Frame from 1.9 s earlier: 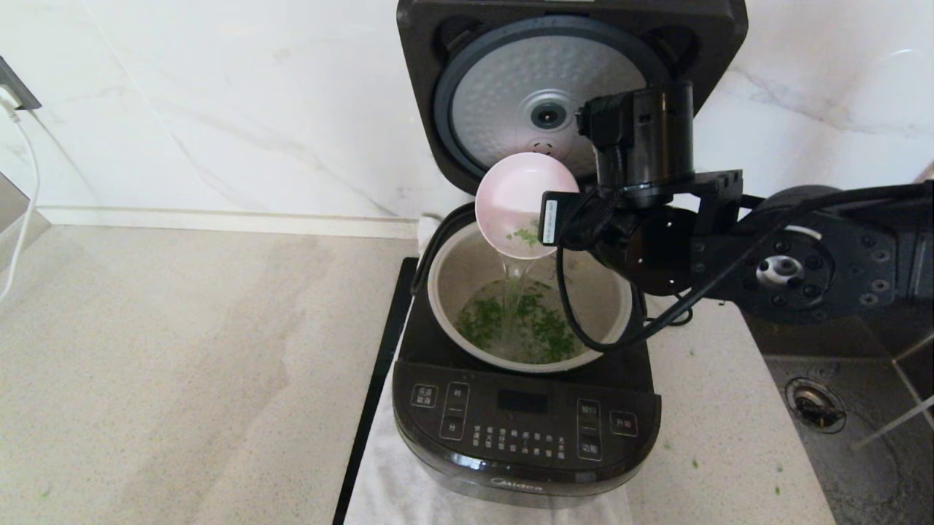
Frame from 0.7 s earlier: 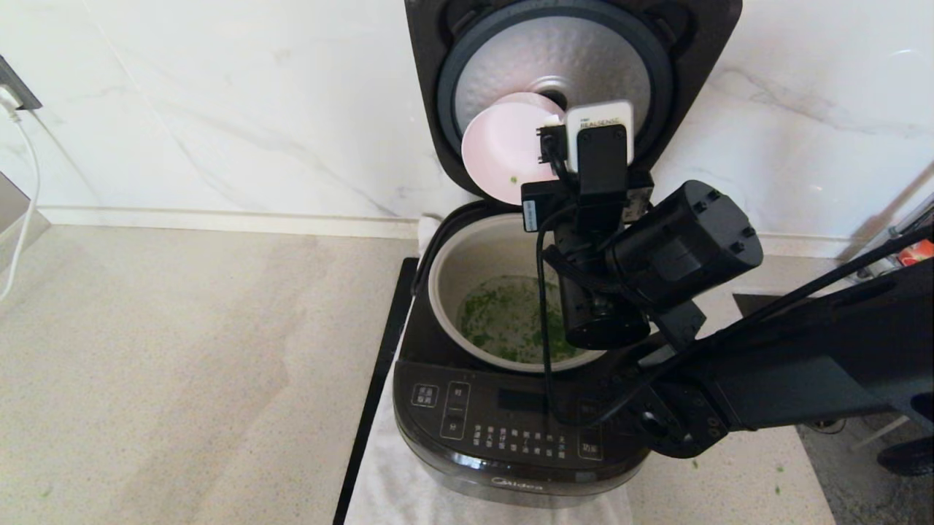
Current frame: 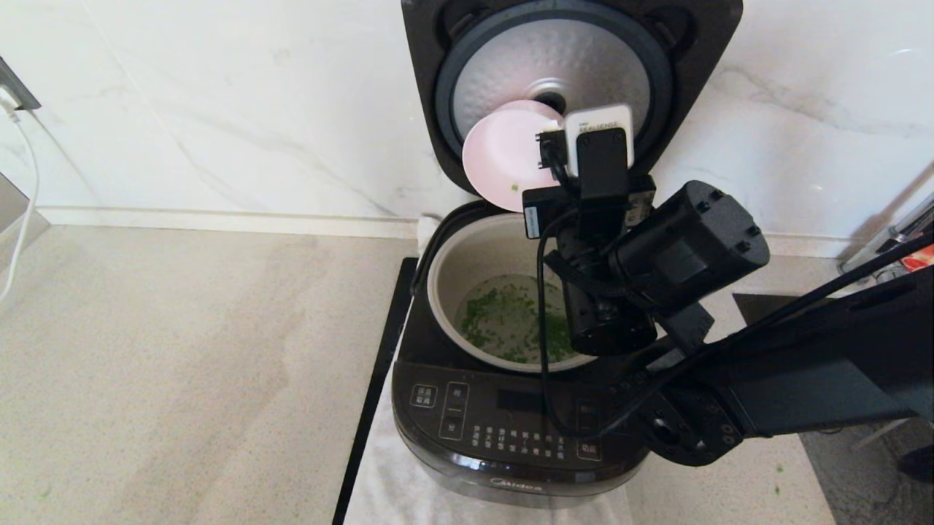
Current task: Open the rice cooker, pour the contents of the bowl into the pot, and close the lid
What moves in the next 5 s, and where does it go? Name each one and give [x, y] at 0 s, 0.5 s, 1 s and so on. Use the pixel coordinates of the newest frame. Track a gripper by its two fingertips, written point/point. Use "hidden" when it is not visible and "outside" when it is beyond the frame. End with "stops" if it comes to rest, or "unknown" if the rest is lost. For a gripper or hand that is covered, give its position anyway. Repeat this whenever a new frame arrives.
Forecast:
pink bowl: [517, 155] [548, 187] [655, 208] [772, 231] [888, 288] [933, 321] hidden hidden hidden hidden hidden
robot's right gripper: [578, 150]/[580, 150] [609, 183]/[611, 183] [672, 170]/[674, 170] [822, 229]/[824, 229] outside outside outside outside outside outside outside

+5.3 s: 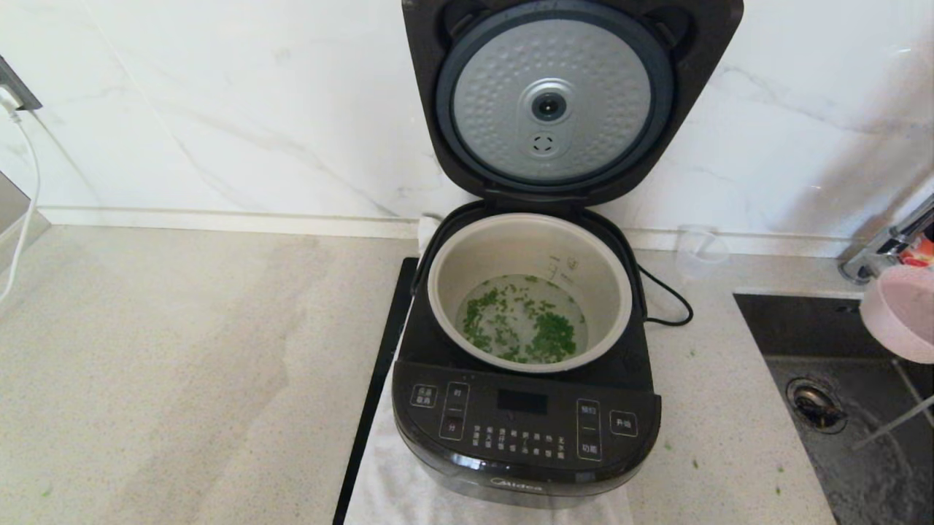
pink bowl: [925, 312] [833, 293] [756, 298] [679, 286] [602, 274] [529, 261] [518, 239] [517, 225] [512, 235] [519, 225] [526, 188]
robot's right gripper: outside [871, 318]/[872, 319] [792, 316]/[794, 317] [717, 306]/[718, 307] [639, 287]/[640, 287] [575, 271]/[576, 271] [562, 250]/[564, 250] [570, 239]/[572, 239] [562, 241]/[563, 241] [571, 222]/[572, 222] [595, 173]/[596, 173]

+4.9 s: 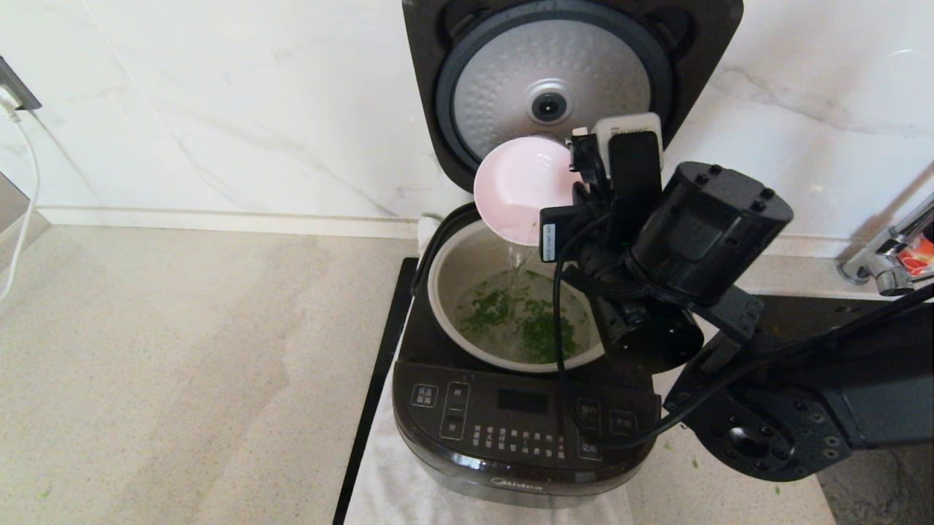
pink bowl: [528, 191] [520, 180] [517, 168] [536, 177] [642, 205] [774, 273] [858, 387] [807, 460] [766, 467] [745, 457] [741, 454]
robot's right gripper: [588, 183]/[589, 183] [583, 173]/[585, 173] [583, 161]/[585, 161] [599, 167]/[601, 167] [673, 182]/[675, 182] [852, 270]/[854, 270] [902, 401]/[904, 402] [841, 467]/[842, 467] [803, 480]/[804, 481] [775, 463]/[777, 464] [757, 447]/[792, 462]

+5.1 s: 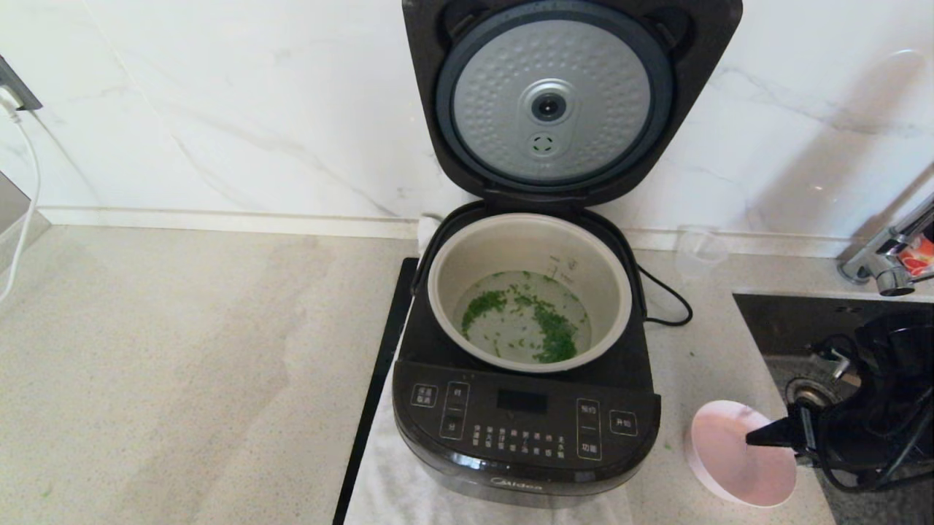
robot's right gripper: [755, 435]/[796, 455] [826, 363]/[875, 391] [930, 358]/[932, 359] outside outside outside outside outside outside outside outside

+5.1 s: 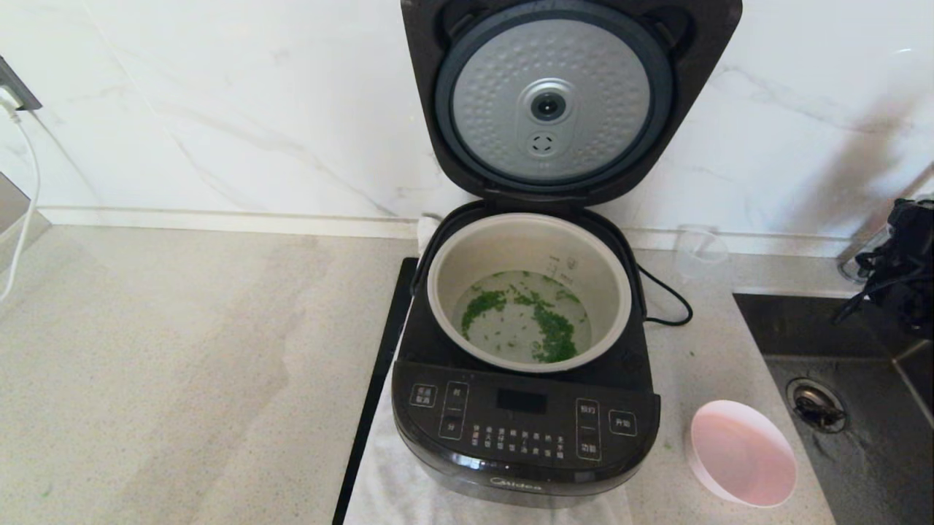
black rice cooker lid: [562, 79] [562, 79] [562, 79] [562, 79] [562, 79] [562, 79] [562, 79] [561, 87] [559, 126] [555, 168] [545, 219]
robot's right gripper: outside outside [903, 218]/[905, 218] [864, 143]/[865, 144] [817, 50]/[817, 52] [769, 18]/[768, 20] [703, 26]/[702, 28] [688, 26]/[688, 27] [688, 62]/[687, 64] [655, 146]/[655, 148] [630, 237]/[630, 238]

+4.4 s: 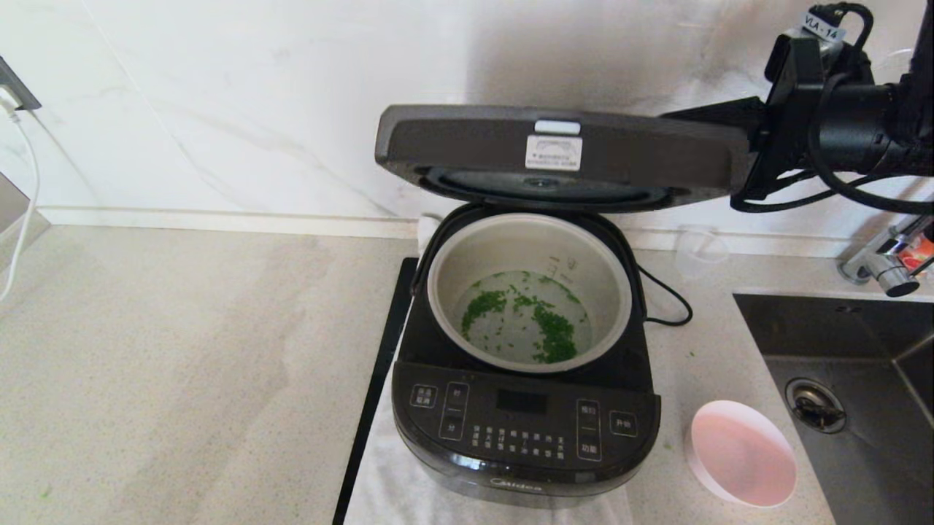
black rice cooker lid: [558, 157] [547, 209] [537, 260] [531, 290] stops
robot's left gripper: outside outside outside outside [167, 195]/[167, 194] [411, 241]/[412, 240] [451, 259]/[452, 258] [431, 217]/[432, 217] [283, 128]/[284, 127] outside outside
robot's right gripper: [665, 129]/[665, 130] [632, 220]/[632, 221] [615, 272]/[615, 274] [597, 300]/[597, 302] [593, 309]/[593, 311] [593, 306]/[594, 307] [595, 305]/[595, 306] [615, 271]/[615, 272] [695, 196]/[695, 197] [863, 212]/[865, 212] outside

